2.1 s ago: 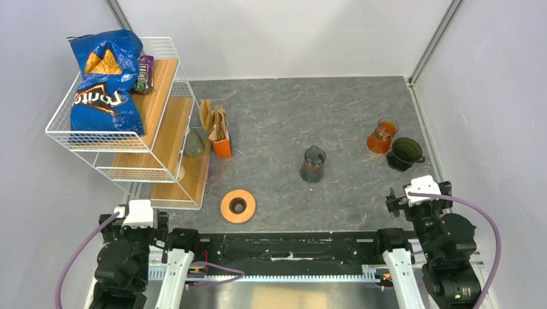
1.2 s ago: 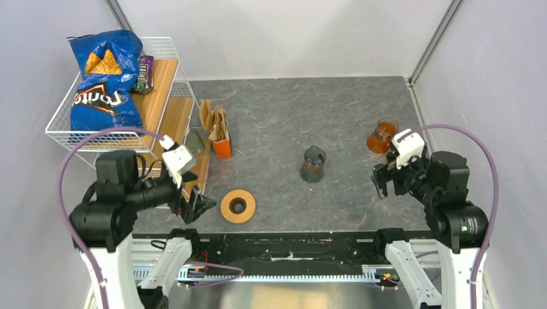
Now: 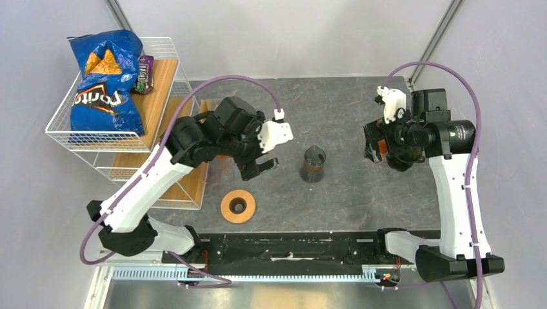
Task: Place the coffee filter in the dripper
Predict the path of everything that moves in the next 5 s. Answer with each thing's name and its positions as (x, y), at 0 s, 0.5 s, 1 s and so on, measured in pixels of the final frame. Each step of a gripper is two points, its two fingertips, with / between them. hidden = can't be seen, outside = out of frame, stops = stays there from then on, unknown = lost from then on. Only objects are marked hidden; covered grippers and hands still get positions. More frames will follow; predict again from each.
wooden ring holder: (238, 206) (238, 206) (238, 206) (238, 206) (237, 206) (237, 208) (237, 205) (245, 184) (266, 153) (289, 135) (303, 142)
robot's left gripper: (256, 141)/(265, 169) (249, 174)/(248, 200) (257, 169)/(249, 189) (256, 176)/(247, 190) (247, 188)/(239, 197) (241, 195)/(234, 201) (237, 194)/(236, 195) (241, 172)/(241, 173) (251, 144)/(251, 146) (276, 133)/(276, 134) (287, 135)/(287, 136)
robot's right gripper: (365, 154)/(389, 143) (367, 163)/(389, 153) (360, 163)/(380, 154) (359, 160)/(380, 151) (360, 162)/(380, 152) (360, 162)/(380, 152) (359, 161)/(379, 152) (358, 160)/(378, 150) (352, 153)/(371, 144) (335, 134)/(347, 130) (312, 137)/(320, 133)

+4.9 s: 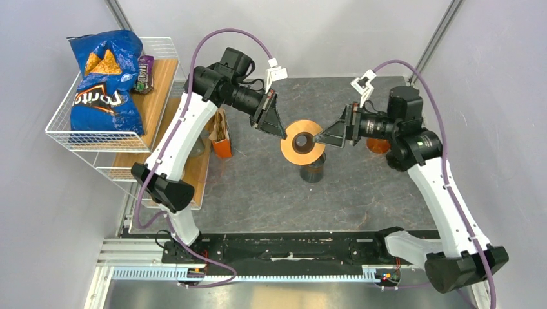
wooden ring holder: (303, 142) (304, 142) (307, 140) (314, 139) (316, 151) stops
robot's left gripper: (286, 136)/(286, 136) (287, 135)/(288, 136) (286, 134)/(287, 135) (267, 108)/(277, 116) (264, 102)/(275, 113) (264, 105)/(275, 117) (264, 107)/(275, 118) (264, 108)/(275, 119) (264, 109)/(276, 120) (272, 137)/(284, 143) (290, 155)/(301, 156)
robot's right gripper: (315, 137)/(323, 133) (315, 138)/(319, 136) (322, 136)/(322, 136) (334, 136)/(334, 136) (332, 151)/(332, 151) (331, 154)/(331, 154) (331, 152)/(331, 152) (330, 152)/(330, 152) (329, 147)/(332, 153) (336, 153)/(343, 160) (330, 158)/(339, 163)

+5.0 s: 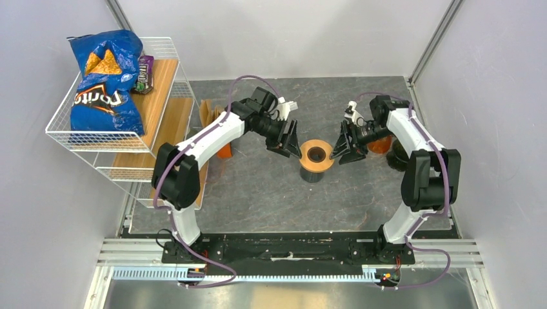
robot's left gripper: (290, 156)/(301, 156) (296, 161)/(306, 162) (300, 158)/(306, 158) (299, 158)/(305, 158) (296, 157)/(307, 156) (270, 140)/(284, 147) (222, 149)/(234, 171) (210, 167)/(219, 185) (216, 176)/(222, 188) (219, 178)/(219, 178) (251, 167)/(251, 167)
robot's right gripper: (330, 158)/(339, 163) (327, 157)/(334, 161) (326, 157)/(333, 160) (325, 156)/(331, 159) (320, 155)/(331, 160) (342, 146)/(355, 152) (347, 139)/(362, 143) (347, 139)/(361, 143) (347, 140)/(362, 143) (347, 140)/(362, 144) (351, 115)/(366, 117)

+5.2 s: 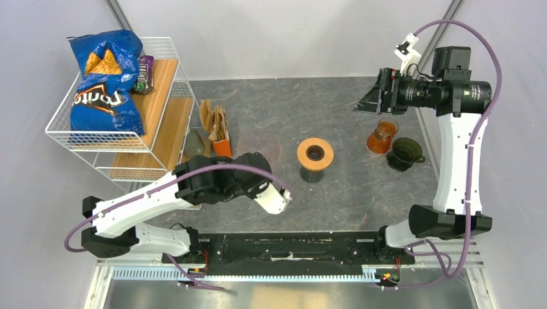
clear glass dripper: (259, 149) (272, 154) (282, 155) (289, 154) (296, 150) (306, 145) (320, 144) stops
robot's left gripper: (252, 165)/(252, 165) (271, 163)/(271, 163) (270, 163)/(270, 163) (271, 165)/(271, 165) (274, 158)/(264, 166) (253, 122)/(256, 151) (231, 106)/(255, 130) (264, 137)/(283, 149) (279, 145)/(294, 148) (289, 146)/(300, 146) (297, 146)/(307, 145)
robot's right gripper: (353, 107)/(369, 107) (318, 121)/(332, 110) (298, 149)/(306, 135) (297, 145)/(302, 136) (298, 142)/(298, 142) (326, 133)/(326, 133) (339, 136)/(339, 136) (334, 138)/(334, 138) stops

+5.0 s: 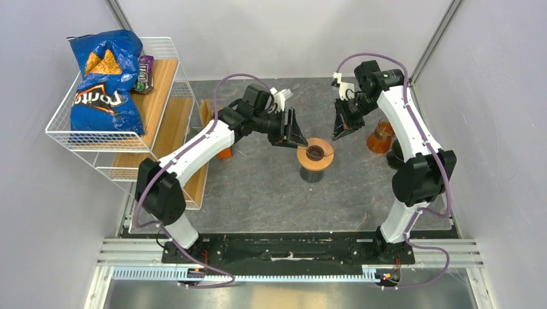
robot's left gripper: (298, 146)/(307, 144) (303, 147)/(307, 146) (304, 148)/(306, 147) (303, 150)/(305, 149) (303, 149)/(306, 148) (303, 149)/(306, 148) (300, 152)/(308, 150) (299, 149)/(310, 146) (281, 133)/(298, 136) (219, 113)/(226, 116) (210, 110)/(211, 110)
robot's right gripper: (333, 138)/(333, 138) (333, 139)/(333, 139) (332, 139)/(332, 139) (331, 140)/(331, 140) (331, 140)/(331, 140) (331, 140)/(331, 140) (328, 139)/(329, 139) (324, 137)/(331, 137) (328, 125)/(344, 124) (338, 123)/(355, 122) (337, 125)/(355, 125)

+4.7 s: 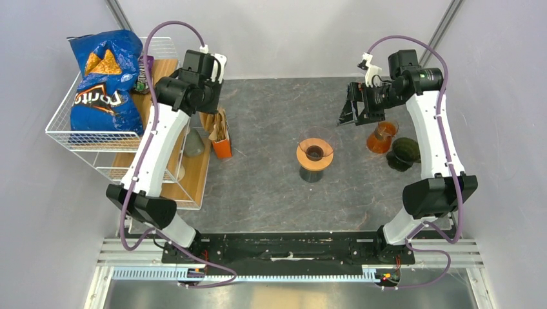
brown paper coffee filter: (207, 116) (207, 116) (207, 116) (207, 116) (207, 116) (208, 114) (211, 109) (213, 105) (238, 100) (269, 94) (284, 94)
robot's left gripper: (208, 106)/(214, 108) (212, 110)/(213, 111) (211, 108)/(213, 108) (214, 109)/(216, 109) (213, 110)/(215, 110) (214, 114)/(216, 114) (217, 117)/(217, 117) (212, 100)/(212, 100) (253, 109)/(253, 109) (276, 93)/(276, 93) (282, 87)/(282, 87)
robot's right gripper: (338, 123)/(355, 123) (337, 125)/(355, 125) (337, 126)/(355, 126) (337, 127)/(354, 127) (337, 127)/(354, 127) (337, 127)/(354, 127) (337, 127)/(354, 127) (338, 122)/(355, 120) (322, 98)/(337, 92) (302, 105)/(317, 94) (301, 124)/(314, 96)

